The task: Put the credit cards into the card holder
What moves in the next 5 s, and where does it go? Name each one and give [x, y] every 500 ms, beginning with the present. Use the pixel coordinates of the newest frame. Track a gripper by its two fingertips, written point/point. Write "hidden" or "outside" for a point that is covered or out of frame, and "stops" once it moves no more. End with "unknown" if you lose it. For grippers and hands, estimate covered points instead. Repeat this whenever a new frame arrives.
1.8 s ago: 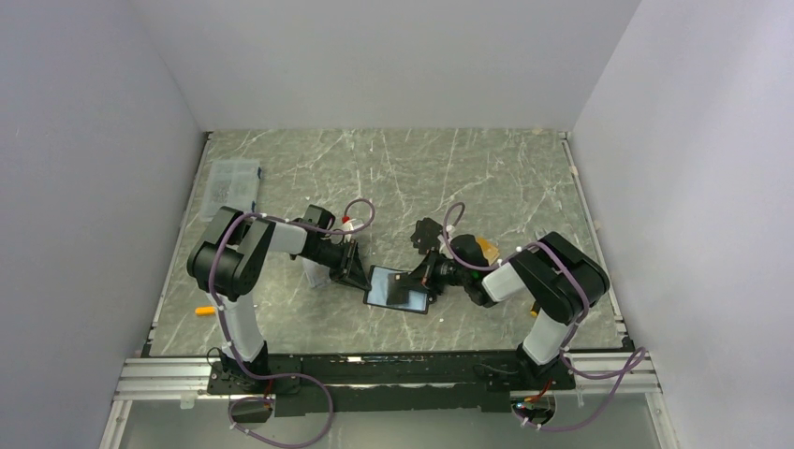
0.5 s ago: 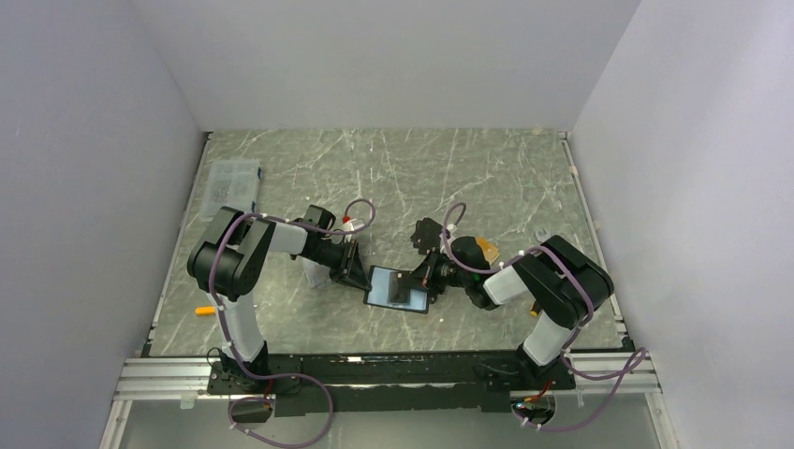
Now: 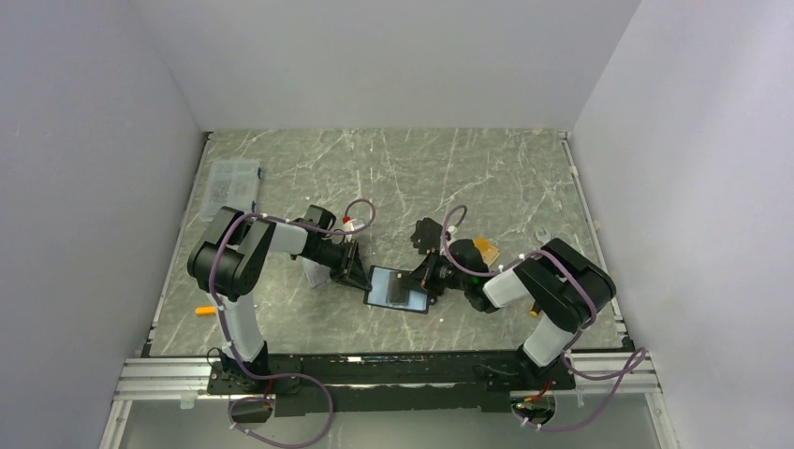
open black card holder: [398, 290] [399, 290] [399, 290] [404, 294] [412, 299] [419, 303] [417, 304] [417, 304] [414, 302] [407, 296] [406, 295]
black credit card: [399, 288] [401, 290] [399, 291] [404, 296] [412, 301] [414, 304] [404, 303] [403, 305] [399, 303] [392, 299] [390, 298]
robot's left gripper: [370, 288]/[371, 288] [371, 289]/[372, 289] [371, 289]/[372, 288] [366, 286]/[367, 285] [369, 288]/[371, 287] [371, 285]/[372, 285] [370, 285]/[372, 285] [370, 281]/[371, 280] [361, 267]/[363, 267] [360, 263]/[361, 263] [360, 230]/[363, 230]
robot's right gripper: [400, 282]/[401, 283] [394, 281]/[405, 285] [385, 285]/[406, 286] [387, 293]/[409, 293] [385, 302]/[416, 298] [397, 310]/[426, 304] [404, 304]/[414, 302] [391, 305]/[422, 299] [388, 309]/[413, 302] [373, 299]/[404, 291] [409, 253]/[444, 256]

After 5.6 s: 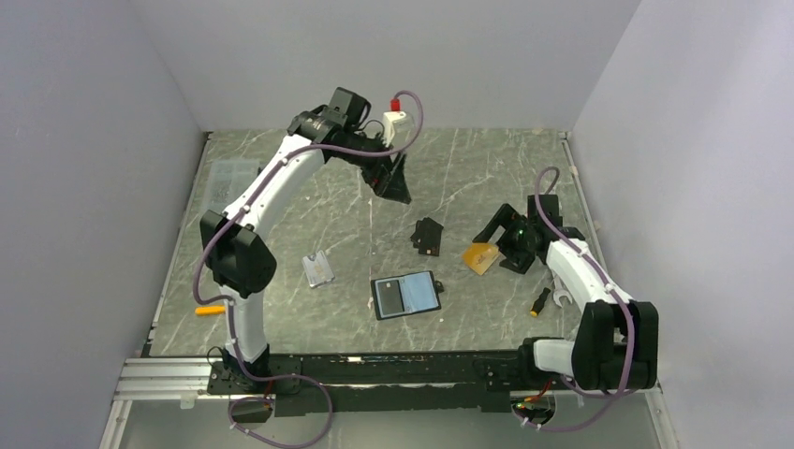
gold credit card: [480, 257] [480, 257] [480, 257] [480, 257] [470, 252] [466, 251] [466, 251] [466, 250] [461, 246] [455, 244] [453, 244]
robot's left gripper: [400, 183]/[411, 200] [411, 196]/[424, 216] [430, 209]/[447, 221] [437, 219]/[454, 226] [435, 227]/[450, 232] [447, 219]/[454, 222] [457, 235]/[461, 235] [458, 233]/[461, 234] [453, 237]/[456, 238] [437, 241]/[440, 242] [430, 238]/[432, 239]
robot's right gripper: [475, 240]/[500, 262] [482, 247]/[501, 274] [487, 245]/[504, 272] [485, 236]/[497, 263] [467, 230]/[480, 256] [473, 235]/[484, 259] [475, 236]/[485, 259] [473, 230]/[482, 253] [463, 228]/[472, 250] [458, 228]/[468, 250] [454, 229]/[465, 250]

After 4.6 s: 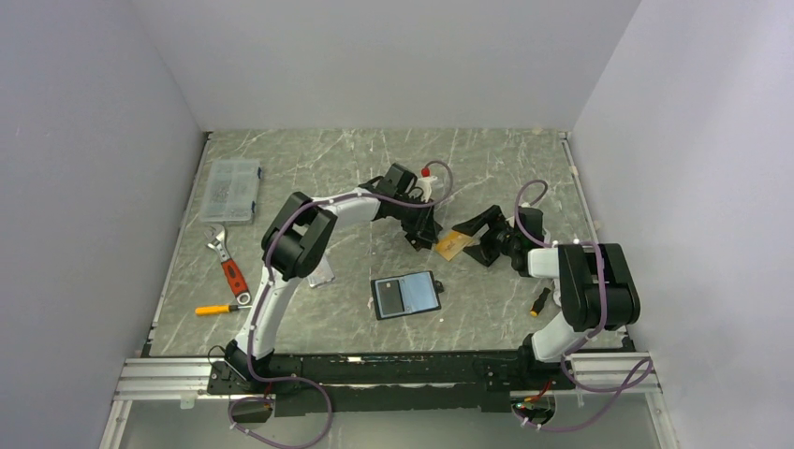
robot's left gripper: [433, 240]/[436, 241] [429, 237]/[432, 238] [444, 226]/[447, 227] [445, 235]/[449, 236] [449, 238]/[452, 239] [449, 240]/[452, 241] [451, 244]/[454, 246] [443, 249]/[452, 252] [431, 243]/[440, 249] [429, 250]/[437, 254] [439, 252]/[444, 255]
robot's right gripper: [454, 229]/[464, 250] [455, 230]/[466, 251] [457, 229]/[468, 251] [464, 227]/[474, 250] [460, 228]/[469, 250] [462, 239]/[468, 255] [464, 244]/[469, 257] [465, 244]/[469, 256] [458, 243]/[465, 258] [459, 247]/[467, 263] [452, 252]/[460, 265]

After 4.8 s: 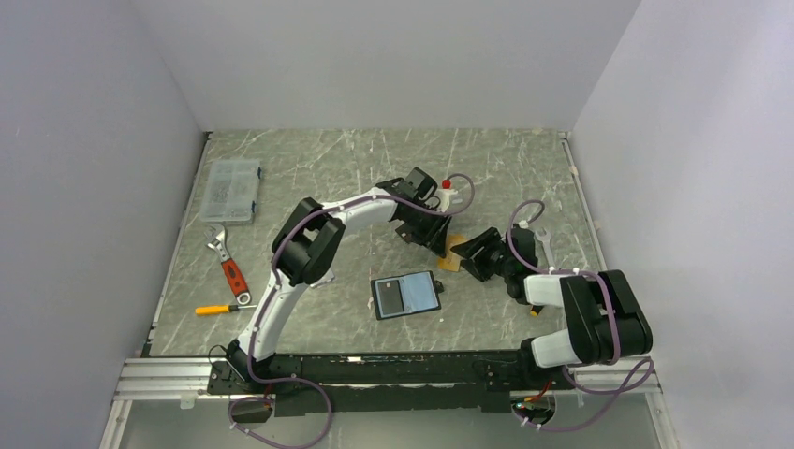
gold credit card: [453, 253] [454, 254] [456, 257] [458, 261] [460, 262] [459, 260] [456, 259] [458, 255] [459, 248] [458, 235] [458, 233]
robot's left gripper: [439, 253]/[444, 256] [443, 251]/[448, 255] [447, 254]/[451, 257] [448, 262]/[452, 264] [449, 262]/[453, 264] [448, 260]/[453, 262] [446, 258]/[451, 259] [443, 254]/[448, 254] [430, 234]/[440, 233] [444, 241]/[448, 236] [455, 235]/[455, 231]
robot's right gripper: [453, 251]/[461, 265] [452, 255]/[459, 268] [453, 263]/[458, 272] [459, 273]/[461, 277] [462, 276]/[462, 277] [461, 270]/[462, 271] [455, 258]/[459, 264] [460, 258]/[460, 258] [467, 247]/[468, 247] [465, 238]/[466, 239] [463, 239]/[464, 239]

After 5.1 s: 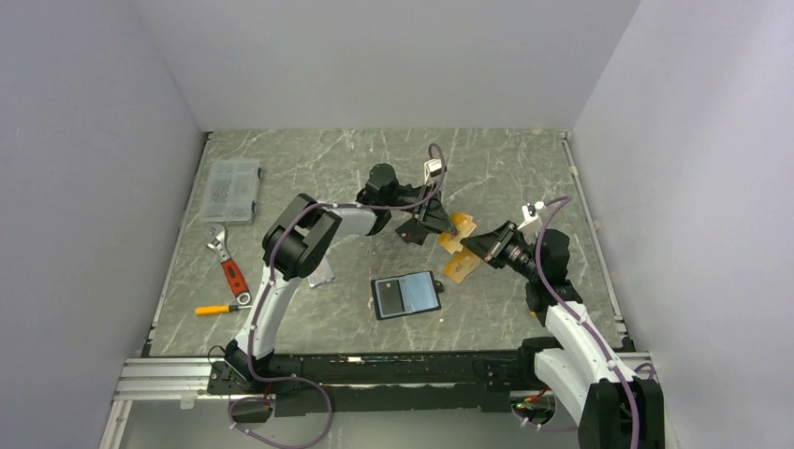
gold credit card: [458, 234] [459, 234] [460, 234] [460, 235] [460, 238] [460, 240] [460, 239] [457, 236] [460, 244] [465, 258] [467, 255]
gold credit card: [455, 229] [455, 228] [455, 227] [454, 229] [454, 232] [455, 235] [455, 234] [453, 232] [458, 239] [462, 254] [462, 254]
robot's left gripper: [456, 235]/[455, 231] [453, 228]/[453, 228] [452, 227]/[452, 227] [452, 228]/[452, 228] [453, 232]/[453, 232] [453, 232]/[453, 232] [453, 234]/[453, 234] [450, 230]/[450, 230] [453, 233]/[453, 233] [460, 251]/[462, 250] [451, 248]/[463, 244]
robot's right gripper: [463, 240]/[463, 240] [464, 240]/[464, 240] [467, 236]/[470, 240] [471, 223]/[474, 227] [475, 222]/[476, 223] [476, 225]/[478, 227] [476, 228]/[478, 230] [461, 230]/[463, 231] [465, 233]/[465, 233] [471, 253]/[472, 253] [474, 258]/[474, 258]

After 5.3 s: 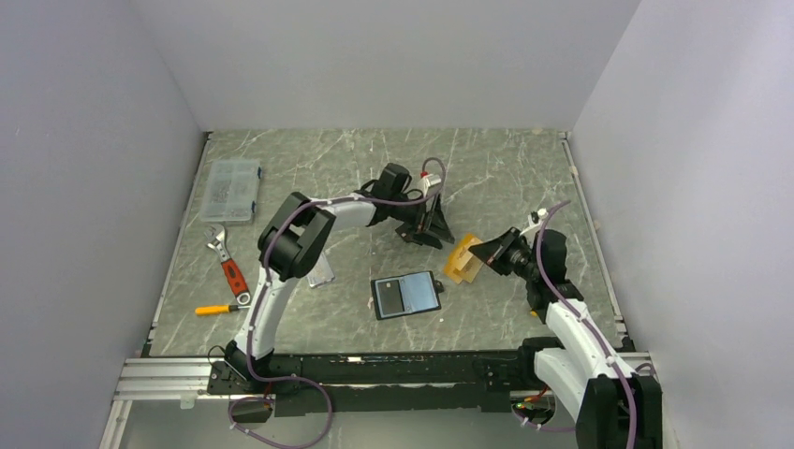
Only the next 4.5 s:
gold credit card: [468, 254] [453, 243] [439, 232] [430, 226] [428, 228] [427, 228] [429, 235] [435, 265] [439, 284] [442, 284]
robot's left gripper: [442, 246]/[454, 241] [434, 214]/[445, 216] [417, 224]/[421, 229] [418, 231]/[419, 234] [417, 230]/[417, 230] [418, 227]/[418, 227] [413, 226]/[413, 230] [383, 269]/[389, 277] [377, 289]/[384, 296] [376, 285]/[385, 291]
robot's right gripper: [472, 248]/[472, 248] [462, 228]/[463, 228] [440, 221]/[440, 221] [433, 223]/[433, 223] [429, 223]/[429, 223] [422, 224]/[422, 223] [427, 227]/[428, 227] [433, 268]/[433, 268] [440, 282]/[440, 282] [438, 281]/[439, 281]

